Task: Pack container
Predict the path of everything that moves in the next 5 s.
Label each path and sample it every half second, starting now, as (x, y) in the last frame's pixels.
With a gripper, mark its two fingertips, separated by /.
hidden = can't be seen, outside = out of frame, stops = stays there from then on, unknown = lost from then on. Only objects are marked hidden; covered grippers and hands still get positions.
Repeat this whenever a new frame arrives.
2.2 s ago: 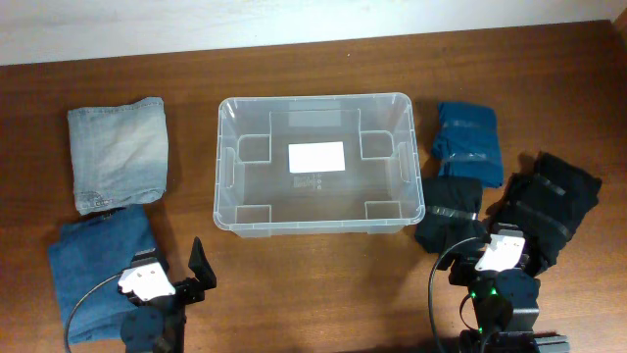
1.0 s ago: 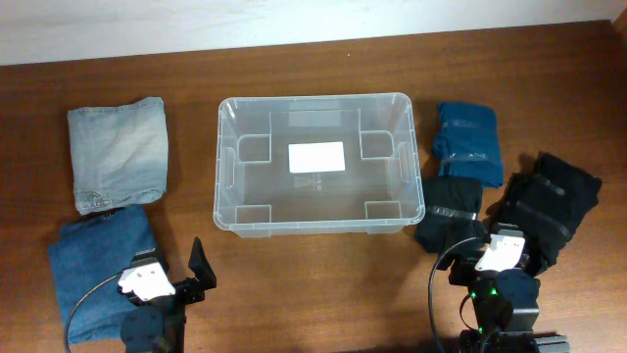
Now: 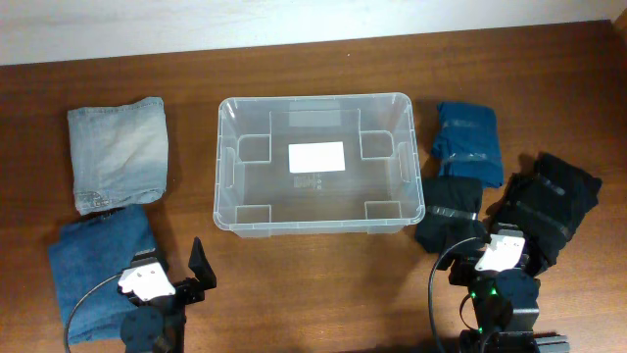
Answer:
left gripper: (157, 247)/(197, 237) (157, 247)/(197, 237) (157, 247)/(198, 237) (160, 195)/(186, 212) (137, 149)/(155, 180) (88, 131)/(109, 159) (72, 138)/(95, 165) (77, 138)/(99, 164) (81, 144)/(102, 167) (82, 152)/(103, 174) (101, 161)/(108, 176)

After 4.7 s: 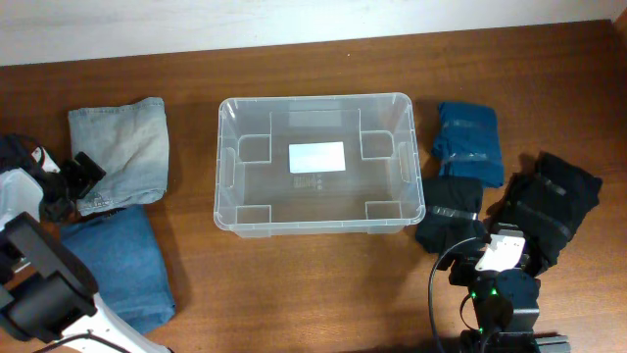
light blue folded jeans: (120, 155) (134, 142) (139, 138) (108, 123) (219, 108) (339, 121) (369, 147) (365, 154) (356, 160) (346, 166) (341, 170)
left gripper: (82, 154)/(103, 176) (114, 165)/(112, 177) (124, 172)/(118, 181) (97, 135)/(91, 146) (205, 122)/(197, 134) (329, 134)/(321, 150) (366, 154)/(361, 176) (330, 168)/(329, 194) (237, 190)/(244, 217) (145, 212)/(159, 241) (78, 242)/(104, 265)

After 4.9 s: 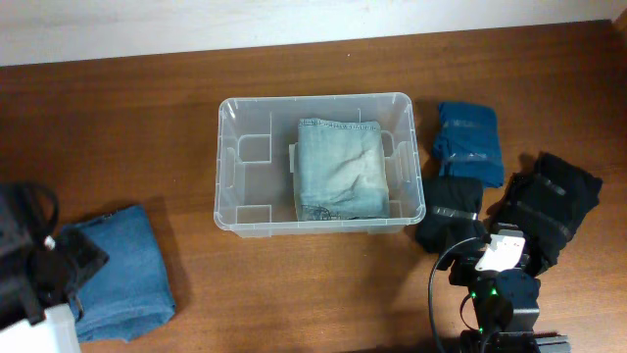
dark blue folded jeans: (111, 274) (111, 274) (111, 274) (127, 256) (144, 238) (124, 172) (187, 147) (266, 156) (287, 156) stops
left gripper: (78, 231)/(106, 259) (74, 283)/(97, 291) (82, 294)/(109, 299) (103, 274)/(115, 282) (124, 255)/(121, 265) (102, 183)/(101, 201) (164, 158)/(161, 179) (252, 159)/(253, 178) (283, 156)/(286, 172) (280, 130)/(291, 149) (273, 105)/(284, 146)

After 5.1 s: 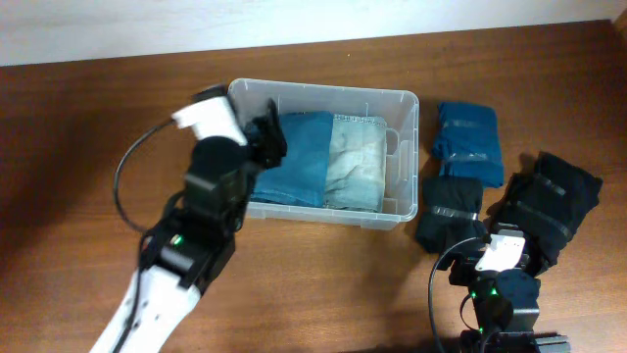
light blue folded jeans: (344, 162) (344, 162) (344, 162) (344, 162) (344, 162) (344, 162) (344, 162) (344, 162) (343, 174) (337, 160) (334, 153)
left gripper: (271, 100)/(282, 147) (295, 128)/(297, 164) (318, 157)/(312, 181) (325, 138)/(315, 161) (330, 147)/(319, 172) (326, 127)/(312, 153) (234, 84)/(230, 122) (228, 103)/(228, 132) (231, 108)/(229, 140) (226, 112)/(225, 144) (219, 116)/(221, 147)

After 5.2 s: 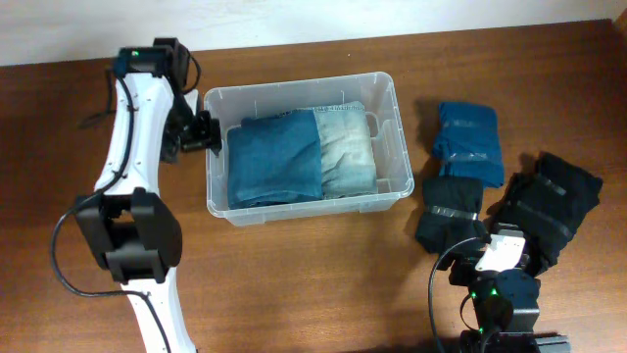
large black taped garment: (544, 214) (544, 214) (544, 214) (544, 214) (544, 214) (544, 214) (544, 214) (543, 214) (540, 215) (545, 176) (366, 118)
left gripper: (216, 118)/(219, 149) (173, 74)/(184, 123) (130, 86)/(151, 147) (126, 92)/(148, 153) stops
right gripper: (451, 228)/(537, 238) (445, 228)/(532, 234) (410, 227)/(480, 208) (431, 211)/(456, 186) (496, 151)/(511, 129) (559, 192)/(567, 172) (563, 199)/(569, 179) (565, 204)/(569, 185) (556, 204)/(560, 189) (550, 166)/(554, 153) (376, 140)/(377, 126)

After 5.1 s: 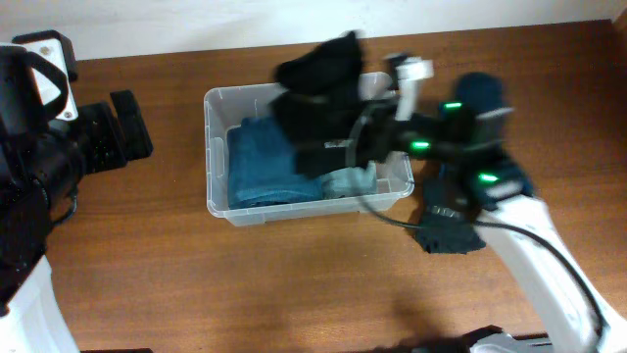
large black taped garment: (321, 106) (265, 151) stops
blue taped garment: (468, 143) (468, 143) (468, 143) (468, 143) (468, 143) (465, 144) (463, 144) (460, 126) (384, 103) (357, 121) (350, 140)
right gripper: (333, 135)/(333, 122) (270, 159)/(270, 145) (333, 147)/(334, 130) (396, 135)/(398, 114) (448, 127)/(451, 105) (457, 136)/(460, 118) (465, 144)/(469, 131) (474, 136)/(477, 126) (402, 111)/(404, 100) (370, 119)/(373, 105) (357, 129)/(361, 114)

